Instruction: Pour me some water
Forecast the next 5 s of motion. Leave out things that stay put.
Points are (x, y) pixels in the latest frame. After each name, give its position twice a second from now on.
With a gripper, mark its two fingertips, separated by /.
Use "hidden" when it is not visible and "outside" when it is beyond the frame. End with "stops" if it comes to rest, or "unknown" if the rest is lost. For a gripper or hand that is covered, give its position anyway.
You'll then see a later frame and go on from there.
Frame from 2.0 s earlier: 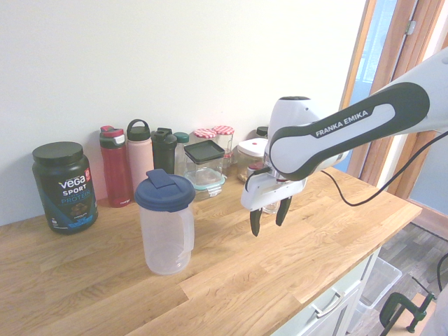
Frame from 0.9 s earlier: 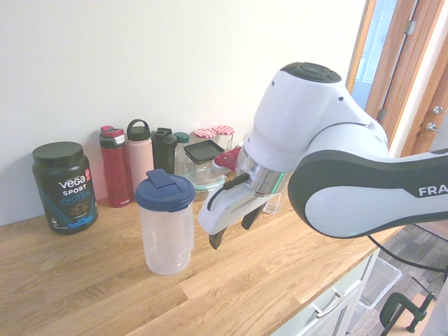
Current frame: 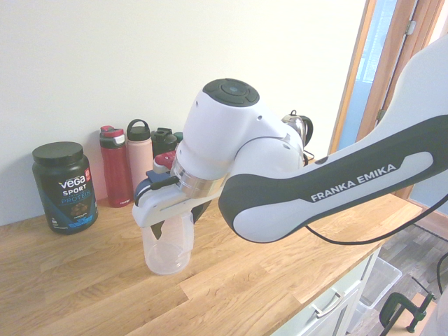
clear pitcher with blue lid: (166, 223) (167, 220) (166, 218) (169, 218) (200, 217) (263, 207) (330, 196) (346, 181) (335, 169) (324, 170) (312, 171)
robot gripper: (158, 239)/(191, 223) (169, 230)/(193, 219) (178, 228)/(191, 221) (182, 228)/(194, 221) (220, 225)/(227, 220) (287, 207)/(291, 204) (356, 190)/(357, 187) (369, 173)/(370, 170) (352, 156)/(354, 153) (334, 154)/(337, 151) (316, 153)/(320, 149)

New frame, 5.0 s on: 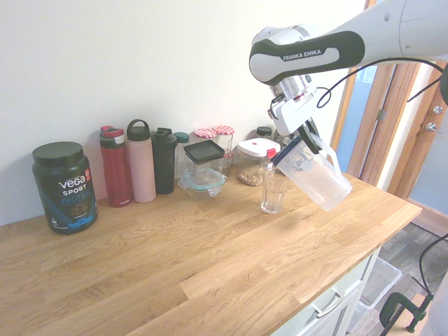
clear pitcher with blue lid: (312, 171) (317, 172) (322, 173) (343, 182) (335, 173) (312, 173) (287, 180) (244, 189) (191, 201) (148, 212) (152, 218)
robot gripper: (316, 153)/(320, 149) (324, 155)/(328, 151) (332, 157)/(336, 153) (360, 170)/(364, 166) (353, 171)/(359, 167) (332, 176)/(338, 172) (309, 183)/(316, 179) (267, 194)/(274, 189) (210, 207)/(220, 200) (166, 218)/(177, 211) (170, 226)/(181, 218)

